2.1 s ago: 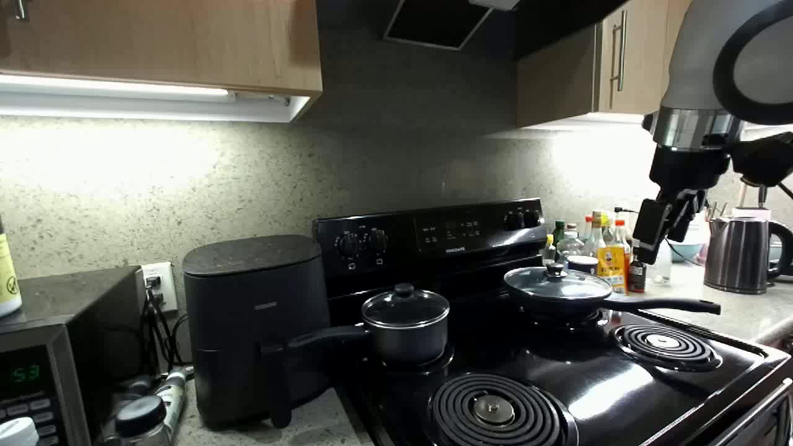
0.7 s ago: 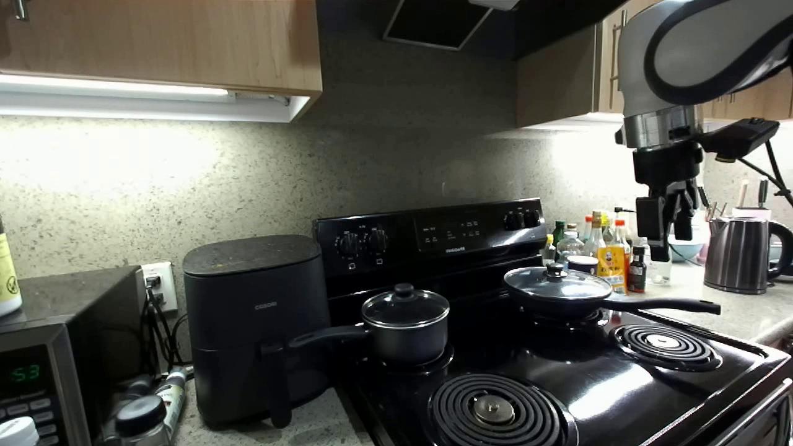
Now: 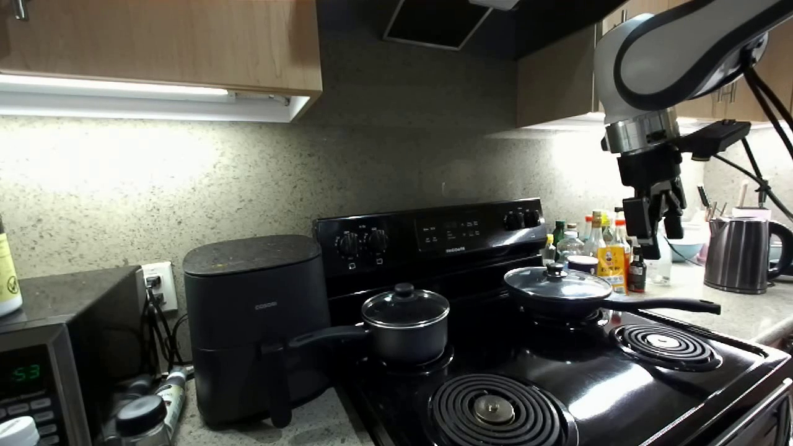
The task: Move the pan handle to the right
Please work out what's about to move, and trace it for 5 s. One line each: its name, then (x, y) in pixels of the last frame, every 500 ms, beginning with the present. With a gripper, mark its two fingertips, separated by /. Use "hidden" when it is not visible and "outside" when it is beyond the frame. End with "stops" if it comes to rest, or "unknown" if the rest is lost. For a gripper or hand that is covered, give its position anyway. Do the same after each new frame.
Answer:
gripper: (676, 239)/(653, 258) (658, 268)/(641, 282) (656, 282)/(640, 296) (656, 282)/(639, 296) (665, 306)/(639, 314) (677, 315)/(645, 319) (679, 316)/(645, 319) (683, 319)/(649, 323) (683, 311)/(648, 315) (684, 310)/(647, 313) (693, 296)/(650, 298)

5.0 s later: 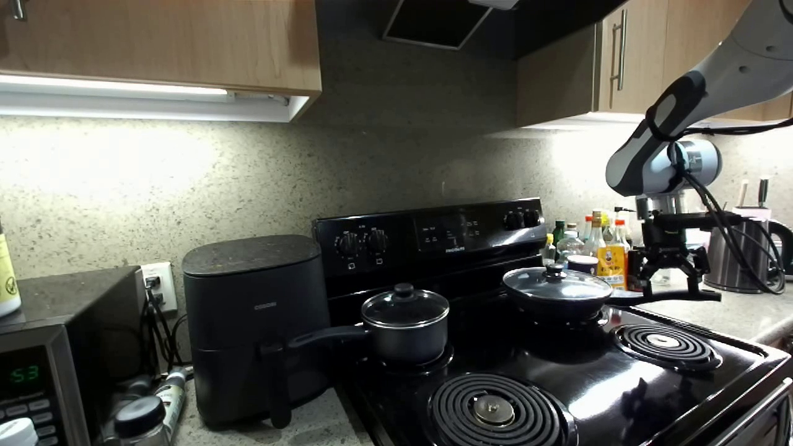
gripper: (693, 296)/(650, 298) (695, 288)/(650, 289) (704, 289)/(654, 290) (677, 305)/(634, 305) (687, 315)/(644, 316) (707, 317)/(660, 315) (695, 304)/(648, 301) (686, 304)/(640, 299) (688, 311)/(642, 307) (695, 299)/(648, 293) (684, 288)/(639, 282)

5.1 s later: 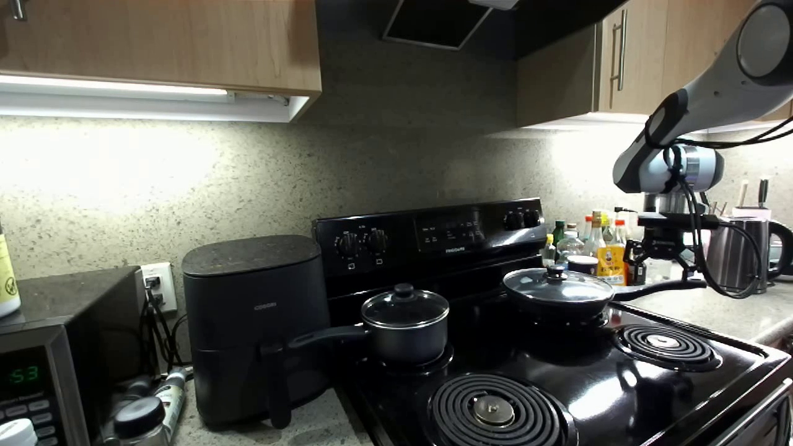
gripper: (682, 287)/(638, 282) (694, 289)/(645, 282) (704, 306)/(650, 297) (699, 328)/(646, 320) (714, 321)/(661, 314) (701, 305)/(654, 298) (693, 297)/(649, 290) (680, 292)/(641, 285) (664, 280)/(628, 273) (659, 276)/(623, 270) (671, 267)/(634, 260)

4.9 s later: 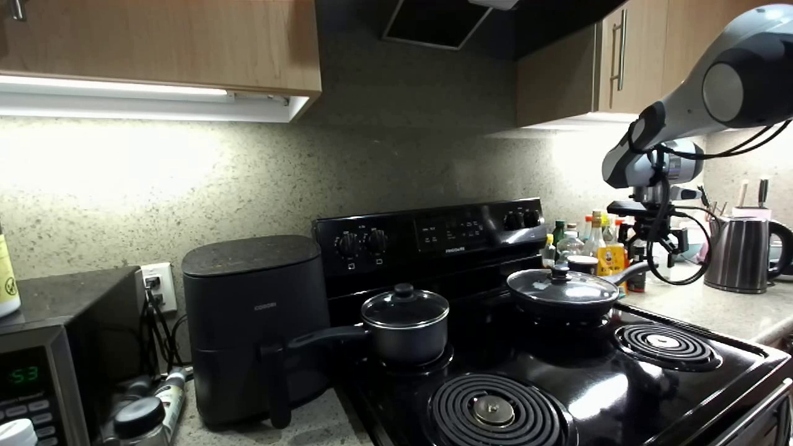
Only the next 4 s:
gripper: (669, 267)/(633, 260) (681, 292)/(640, 284) (687, 308)/(645, 298) (676, 303)/(636, 294) (665, 294)/(628, 286) (659, 289)/(623, 281) (657, 285)/(622, 277) (663, 273)/(625, 266) (681, 245)/(636, 238)

